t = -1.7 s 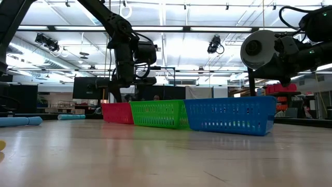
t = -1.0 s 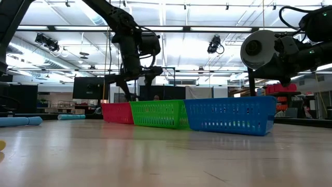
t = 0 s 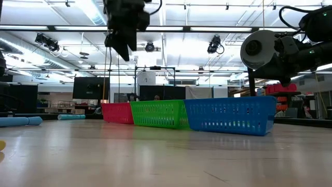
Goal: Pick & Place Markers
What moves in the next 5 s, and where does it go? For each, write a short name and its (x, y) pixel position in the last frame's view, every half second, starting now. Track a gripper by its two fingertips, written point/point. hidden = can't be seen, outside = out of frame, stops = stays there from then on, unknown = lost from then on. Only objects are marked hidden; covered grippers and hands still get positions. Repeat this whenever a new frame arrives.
robot's left gripper: (127, 61)/(134, 52) (114, 44)/(114, 26) (96, 41)/(99, 22) (74, 36)/(96, 27) (45, 26)/(80, 27) (48, 27)/(85, 28) (20, 41)/(66, 49) outside/(37, 73) outside/(38, 123) outside/(6, 144) outside/(20, 148)

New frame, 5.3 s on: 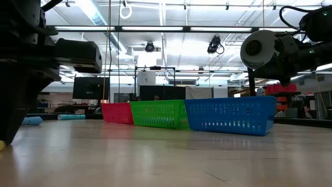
yellow highlighter: (1, 145) (11, 136) (31, 95) (53, 45) (62, 13) (77, 14) (94, 23) (111, 32) (124, 51) (137, 70) (136, 84)
robot's left gripper: outside/(10, 150) outside/(4, 149) (21, 104)/(25, 104) (49, 48)/(51, 47) (47, 13)/(47, 11) outside (55, 25)/(53, 24) (99, 38)/(97, 37) (119, 59)/(119, 59) (128, 71)/(128, 71) (128, 77)/(127, 77)

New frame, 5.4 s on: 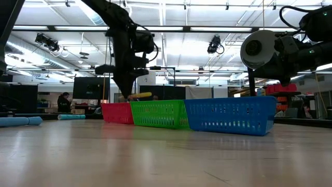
yellow highlighter: (135, 96) (134, 103) hidden hidden hidden hidden hidden hidden hidden hidden hidden
robot's left gripper: (127, 96)/(126, 96) (127, 105)/(124, 106) (130, 105)/(121, 106) (133, 96)/(127, 98) (114, 77)/(116, 76) (87, 62)/(95, 60) (59, 47)/(70, 45) (39, 45)/(52, 44) (28, 63)/(43, 62) (2, 85)/(19, 86) outside/(16, 112)

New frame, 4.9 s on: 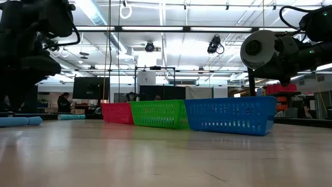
light blue highlighter: (14, 122) (14, 122) (15, 122) (19, 116) (32, 84) (47, 46) (52, 34) (77, 40) (112, 49) (139, 60) (150, 73)
robot's left gripper: outside/(14, 108) outside/(15, 126) (3, 126)/(14, 129) (11, 126)/(15, 126) (34, 90)/(37, 89) (56, 51)/(55, 49) (53, 37)/(50, 34) (77, 42)/(74, 40) (114, 52)/(110, 50) (147, 58)/(144, 57) (157, 65)/(154, 64)

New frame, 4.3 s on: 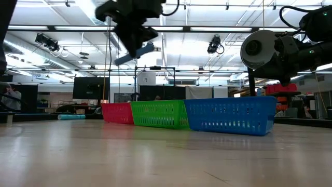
light blue highlighter: (134, 55) (146, 68) (156, 83) (161, 105) (162, 116) hidden hidden hidden hidden hidden hidden
robot's left gripper: (135, 57)/(131, 56) (159, 58)/(156, 57) (158, 85)/(155, 84) (163, 108)/(160, 108) (165, 113)/(157, 114) (171, 107)/(158, 108) (166, 88)/(160, 84) (157, 82)/(165, 76) (140, 76)/(149, 72) (137, 73)/(146, 70) (115, 84)/(126, 82)

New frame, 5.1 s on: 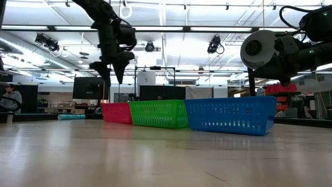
robot's left gripper: (111, 85)/(121, 83) (85, 93)/(98, 92) (79, 95)/(94, 94) (83, 101)/(97, 101) (83, 106)/(98, 105) (80, 103)/(94, 103) (83, 102)/(98, 101) (86, 98)/(100, 98) (88, 105)/(101, 105) (85, 107)/(98, 107) (74, 105)/(86, 109)

